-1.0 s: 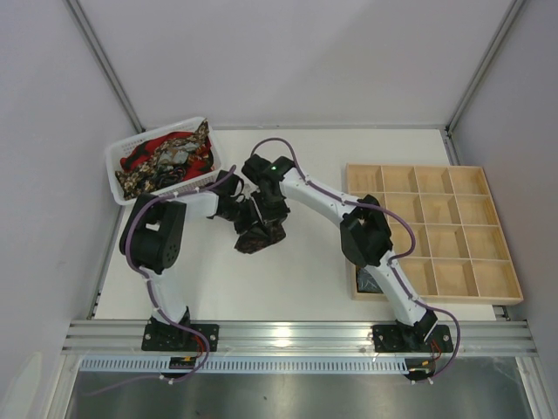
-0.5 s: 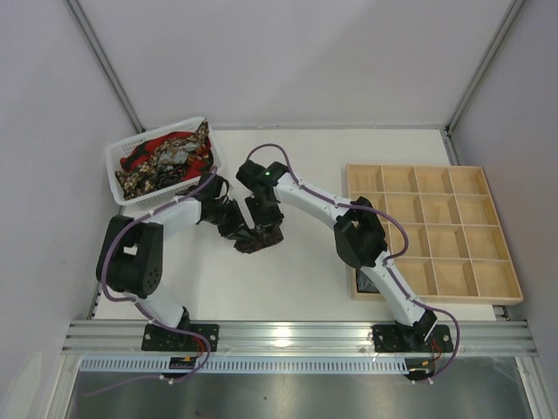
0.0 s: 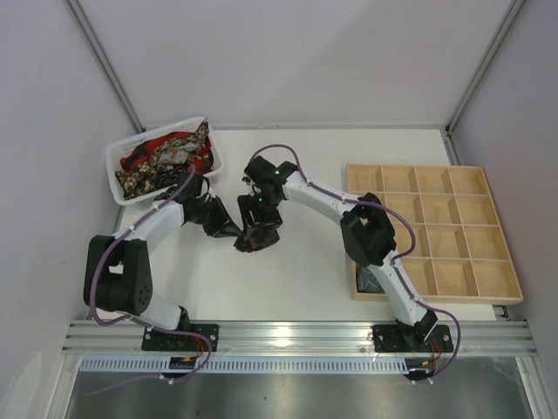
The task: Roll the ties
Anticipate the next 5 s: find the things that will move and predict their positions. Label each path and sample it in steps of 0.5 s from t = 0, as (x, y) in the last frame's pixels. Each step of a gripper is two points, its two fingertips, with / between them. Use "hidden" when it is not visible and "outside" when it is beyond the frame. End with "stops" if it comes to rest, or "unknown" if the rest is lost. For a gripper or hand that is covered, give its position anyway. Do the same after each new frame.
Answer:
robot's left gripper: (238, 234)/(240, 232) (246, 198)/(248, 196) (256, 207)/(258, 206) (254, 217)/(255, 217) (256, 222)/(257, 222) (240, 200)/(245, 200) (255, 219)/(258, 217) (259, 222)/(262, 221) (252, 231)/(255, 230) (249, 236)/(251, 235) (247, 239)/(249, 237)
robot's right gripper: (247, 237)/(264, 235) (268, 215)/(277, 216) (280, 248)/(281, 249) (268, 244)/(269, 244) (261, 239)/(262, 240) (280, 235)/(297, 237) (282, 199)/(304, 197) (264, 211)/(276, 214) (258, 218)/(270, 221) (253, 228)/(264, 232) (250, 229)/(260, 233)

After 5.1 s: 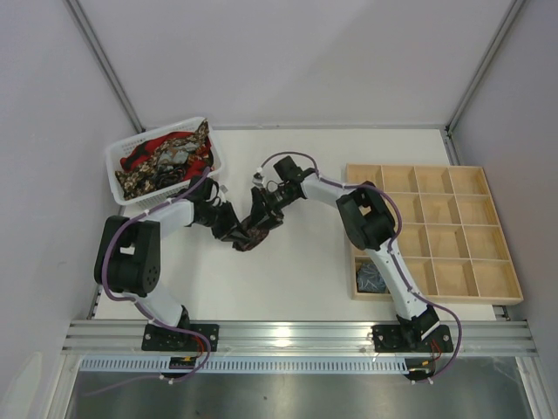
rolled dark brown patterned tie: (251, 233) (251, 231) (256, 224) (310, 192) (351, 201) (370, 208) (373, 219) (373, 232) (372, 238) stops
robot's left gripper: (246, 239)/(248, 237) (243, 242)/(245, 240) (237, 226)/(243, 222) (238, 222)/(243, 219) (250, 231)/(254, 228) (255, 236)/(262, 232) stops
robot's right gripper: (248, 230)/(258, 234) (248, 237)/(252, 238) (252, 227)/(258, 229) (300, 184)/(306, 190) (363, 211)/(364, 219) (372, 198)/(372, 206) (373, 219)/(373, 227) (371, 237)/(372, 245) (370, 232)/(371, 241) (367, 233)/(370, 250) (369, 233)/(375, 258)

